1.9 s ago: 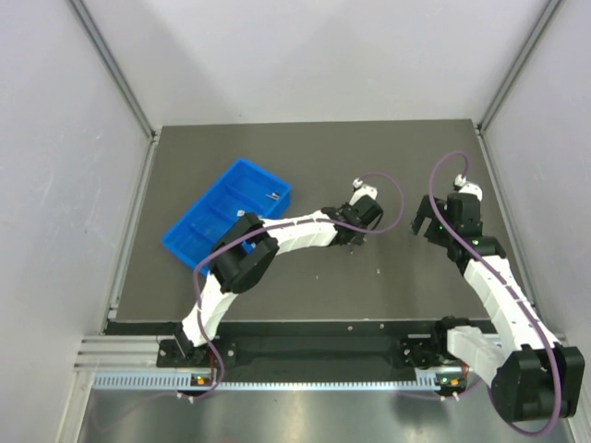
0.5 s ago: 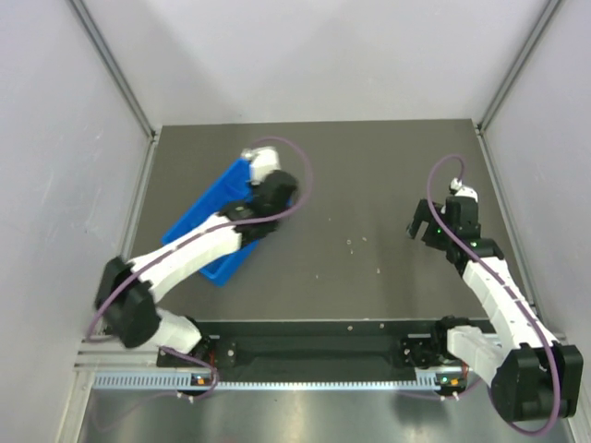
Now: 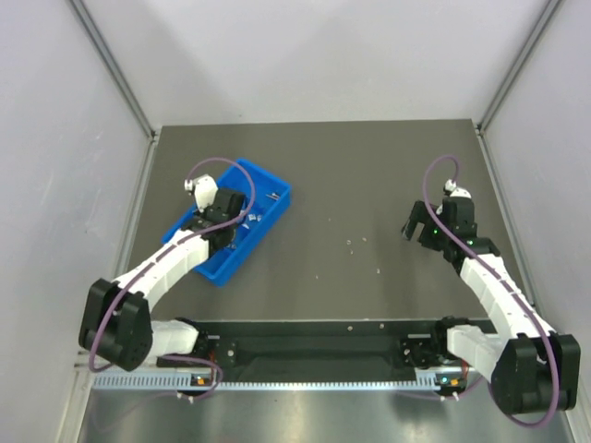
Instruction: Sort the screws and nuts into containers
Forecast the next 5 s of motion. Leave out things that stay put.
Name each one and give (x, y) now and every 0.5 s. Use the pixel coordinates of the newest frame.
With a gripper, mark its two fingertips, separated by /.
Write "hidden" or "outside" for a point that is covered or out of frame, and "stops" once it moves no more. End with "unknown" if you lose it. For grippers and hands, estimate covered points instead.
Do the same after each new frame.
robot's left gripper: (217, 226)/(220, 224) (221, 218)/(243, 210) (331, 231)/(349, 235) (342, 237)/(356, 240) (342, 239)/(353, 242) (344, 239)/(350, 241) (334, 236)/(338, 237) (220, 199)/(224, 197) (209, 232)/(217, 228) (258, 202)/(279, 197) (339, 243)/(355, 247)
robot's right gripper: (405, 230)/(435, 240) (406, 225)/(437, 235) (410, 226)/(441, 236) (411, 227)/(442, 237) (411, 227)/(442, 238) (411, 227)/(443, 238) (411, 227)/(442, 237) (395, 232)/(426, 239) (391, 236)/(422, 242) (400, 232)/(432, 240) (417, 229)/(448, 241)

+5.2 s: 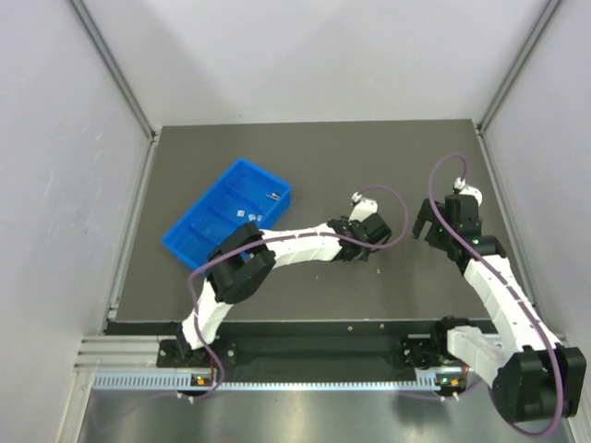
robot's left gripper: (344, 246)/(359, 250) (346, 249)/(356, 251) (351, 250)/(352, 250) (297, 215)/(298, 215) (191, 232)/(192, 231) (184, 251)/(199, 239) (310, 207)/(333, 208) (358, 233)/(376, 241) (359, 238)/(373, 247) (353, 233)/(365, 243) (357, 234)/(364, 241)
robot's right gripper: (416, 229)/(448, 241) (416, 229)/(448, 240) (417, 227)/(449, 239) (410, 230)/(441, 240) (404, 227)/(434, 237) (403, 229)/(433, 239) (413, 228)/(444, 240) (424, 226)/(455, 240) stops

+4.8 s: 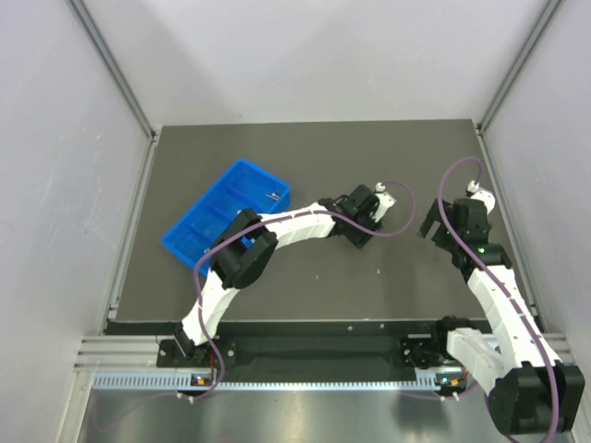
robot's left gripper: (356, 232)/(366, 243) (358, 234)/(364, 240) (361, 232)/(365, 235) (363, 233)/(364, 233) (358, 233)/(362, 235) (353, 231)/(363, 237) (358, 236)/(363, 240) (355, 237)/(356, 238) (248, 196)/(250, 196) (187, 241)/(189, 240) (203, 232)/(220, 221)
robot's right gripper: (425, 226)/(457, 241) (426, 227)/(457, 241) (426, 227)/(458, 241) (426, 227)/(458, 241) (426, 227)/(458, 241) (426, 227)/(458, 241) (426, 227)/(458, 241) (426, 227)/(458, 241) (414, 232)/(445, 244) (407, 231)/(437, 242) (412, 232)/(443, 244)

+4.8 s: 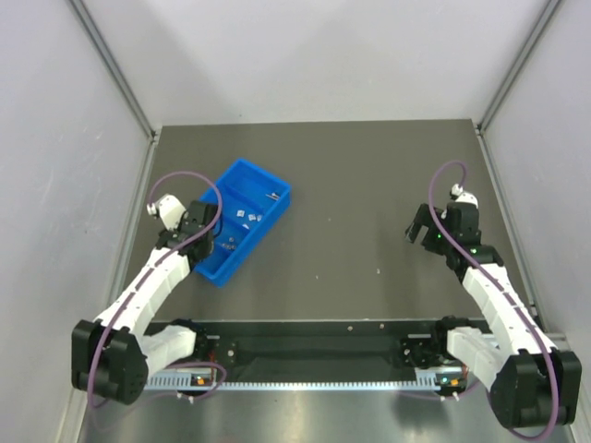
robot's left gripper: (185, 248)/(198, 236) (304, 220)/(325, 220) (370, 255)/(388, 261) (370, 266)/(384, 272) (373, 269)/(379, 271) (374, 268)/(375, 268) (296, 219)/(297, 219) (187, 244)/(188, 242) (191, 252)/(192, 251) (191, 249)/(201, 242) (238, 214)/(264, 210)
robot's right gripper: (408, 232)/(438, 243) (418, 228)/(448, 241) (442, 225)/(474, 244) (450, 224)/(483, 244) (451, 224)/(484, 244) (447, 225)/(480, 245) (417, 244)/(446, 260) (404, 242)/(430, 257) (406, 241)/(434, 255) (407, 242)/(435, 256) (414, 225)/(443, 239)

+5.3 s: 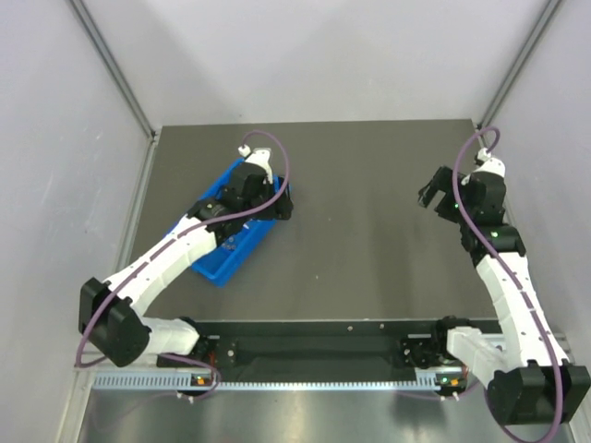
robot's left gripper: (267, 206)/(293, 207) (315, 244)/(336, 253) (266, 201)/(293, 200) (182, 188)/(205, 174) (175, 207)/(200, 193) (176, 207)/(201, 195) (180, 206)/(205, 194) stops
robot's right gripper: (423, 191)/(454, 205) (425, 201)/(457, 213) (422, 197)/(454, 208) (428, 172)/(462, 181) (426, 174)/(460, 183) (426, 173)/(460, 181) (423, 173)/(457, 180) (424, 169)/(458, 176) stops

